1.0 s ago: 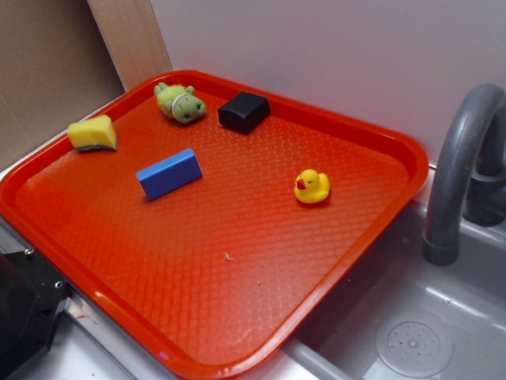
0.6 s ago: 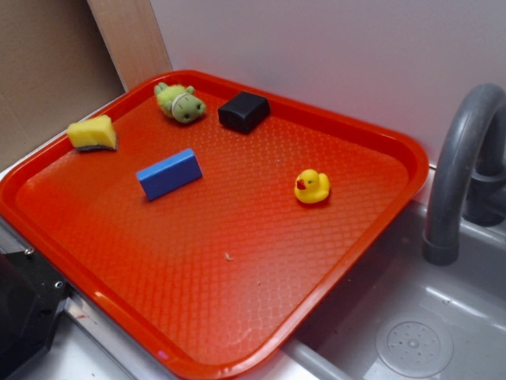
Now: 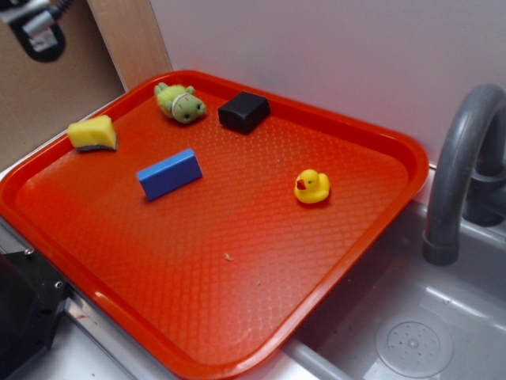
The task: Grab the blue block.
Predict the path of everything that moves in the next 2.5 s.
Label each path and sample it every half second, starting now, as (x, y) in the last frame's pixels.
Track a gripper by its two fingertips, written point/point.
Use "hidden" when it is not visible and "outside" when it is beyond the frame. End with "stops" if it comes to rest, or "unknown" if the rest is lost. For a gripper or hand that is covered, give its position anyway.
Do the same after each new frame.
blue block: (169, 174) (169, 174) (169, 174) (169, 173) (170, 169) (145, 87)
black robot gripper: (47, 58)/(2, 11) (134, 135)/(81, 83) (178, 192)/(137, 142) (166, 225)/(133, 181) (161, 217)/(135, 179) (144, 134)/(108, 101)

